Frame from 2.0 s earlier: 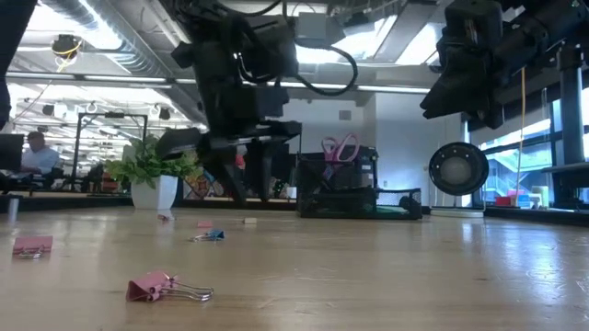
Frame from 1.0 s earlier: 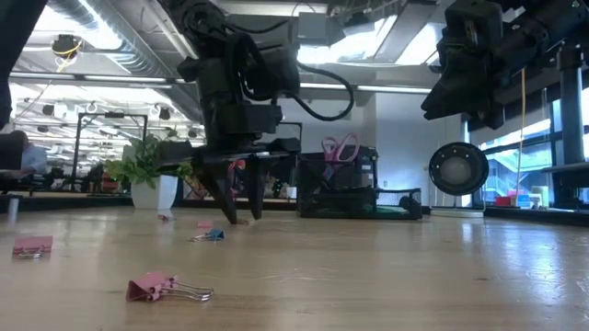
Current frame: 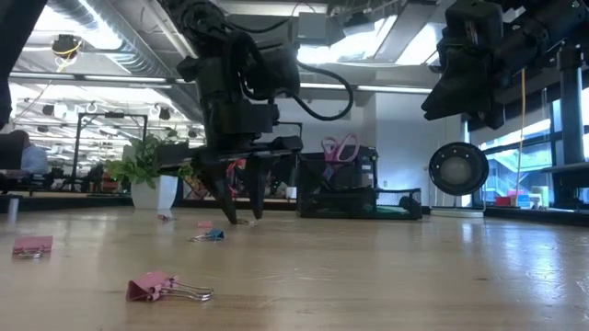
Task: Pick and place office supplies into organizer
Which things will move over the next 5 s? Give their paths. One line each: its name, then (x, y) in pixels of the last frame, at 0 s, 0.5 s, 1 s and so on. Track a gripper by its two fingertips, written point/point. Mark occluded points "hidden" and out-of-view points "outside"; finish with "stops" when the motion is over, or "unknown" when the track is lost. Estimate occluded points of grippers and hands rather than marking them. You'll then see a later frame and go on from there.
cream binder clip: (244, 222) (245, 222) (247, 222) (248, 222) (250, 223) (250, 223) (250, 223) (249, 222) (248, 222) (298, 180) (325, 183)
robot's left gripper: (257, 219)/(237, 223) (248, 222)/(226, 226) (249, 221)/(235, 225) (239, 224)/(236, 224) (240, 224)/(244, 224) (242, 221)/(246, 223) (243, 219)/(250, 221) (242, 220)/(246, 222) (244, 220)/(245, 221) (298, 180)/(300, 180) (311, 168)/(314, 168)

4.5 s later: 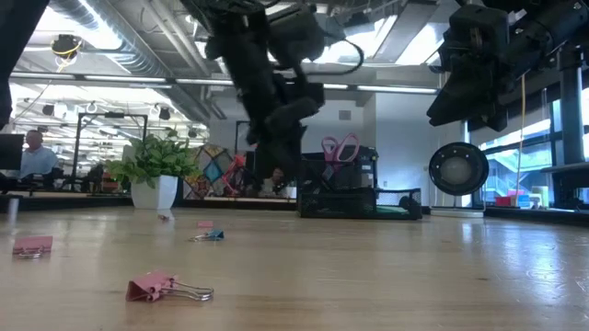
cream binder clip: (298, 180) (325, 183) (324, 193) (323, 203) (323, 209) stops
robot's left gripper: (298, 180)/(300, 180) (311, 168)/(314, 168) (317, 189)/(319, 189) (317, 186)/(322, 188) (311, 162)/(316, 162) (196, 150)/(203, 151) (165, 191)/(173, 193) (164, 199)/(171, 201) (153, 221)/(159, 226) (158, 221)/(163, 226) (163, 222)/(166, 225)

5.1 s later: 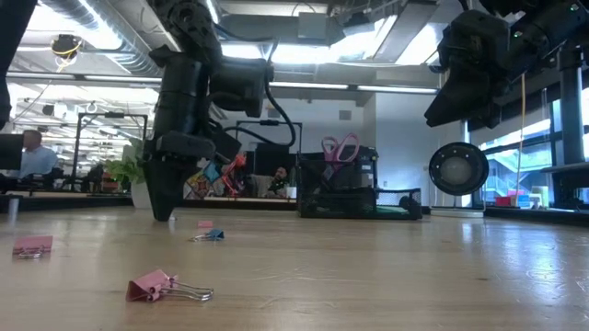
small pink binder clip: (167, 218) (169, 218) (223, 195) (282, 183) (322, 190) hidden hidden hidden hidden hidden hidden
robot's left gripper: (164, 222)/(167, 225) (166, 222)/(168, 224) (204, 207)/(205, 208) (313, 156)/(316, 156) (314, 187)/(317, 188) (313, 188)/(319, 190) (306, 163)/(306, 165) (242, 155)/(219, 158) (234, 164)/(209, 168) (225, 206)/(198, 208) (217, 219)/(190, 220)

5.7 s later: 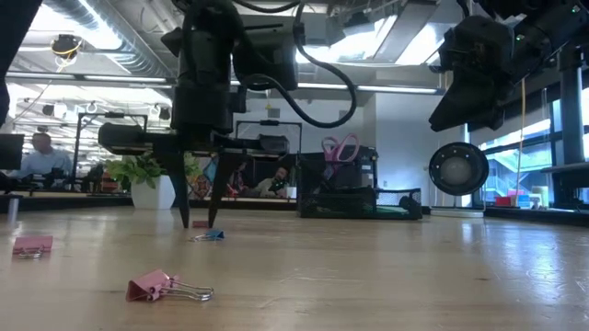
pink binder clip: (200, 224) (200, 224) (199, 224) (199, 224) (239, 204) (304, 191) (321, 187) hidden hidden hidden hidden
robot's left gripper: (204, 235)/(187, 235) (204, 235)/(182, 235) (202, 234)/(183, 234) (203, 235)/(192, 235) (243, 209)/(236, 210) (317, 164)/(316, 166) (316, 178)/(316, 181) (319, 177)/(319, 179) (318, 175)/(318, 179) (312, 168)/(310, 173) (276, 133)/(282, 128)

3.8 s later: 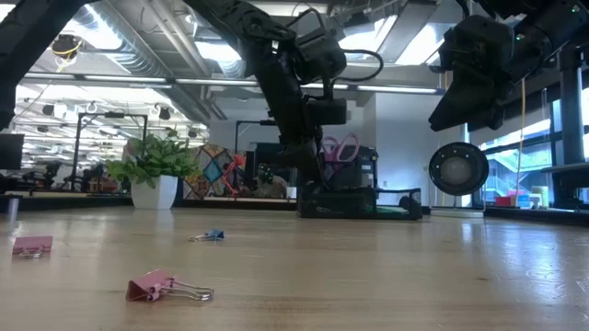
robot's left gripper: (318, 176)/(318, 179) (316, 174)/(315, 179) (292, 139)/(295, 138) (264, 145)/(273, 139) (218, 191)/(231, 188) (213, 215)/(230, 218) (204, 244)/(219, 249) (203, 246)/(213, 249) (195, 248)/(207, 252) (181, 246)/(200, 252) (176, 247)/(197, 253)

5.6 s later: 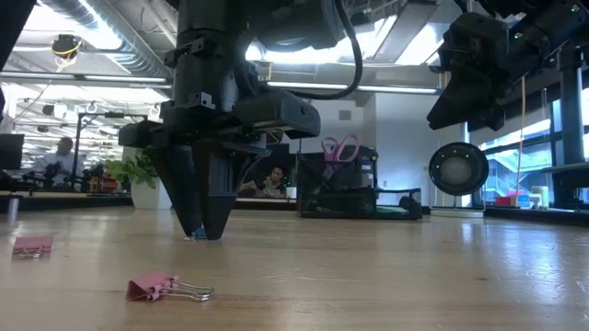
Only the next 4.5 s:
blue binder clip: (199, 234) (197, 234) (211, 213) (304, 175) (313, 176) (319, 177) (319, 186) hidden hidden hidden
robot's left gripper: (175, 249)/(190, 253) (183, 249)/(190, 251) (214, 215)/(219, 216) (305, 172)/(309, 171) (320, 166)/(324, 166) (318, 169)/(321, 169) (319, 172)/(322, 173) (317, 186)/(321, 187) (315, 187)/(322, 188) (306, 141)/(310, 142)
robot's right gripper: (427, 121)/(429, 127) (427, 121)/(429, 127) (426, 119)/(428, 125) (423, 116)/(425, 123) (423, 117)/(425, 123) (439, 132)/(441, 137) (438, 131)/(439, 136) (433, 126)/(435, 131) stops

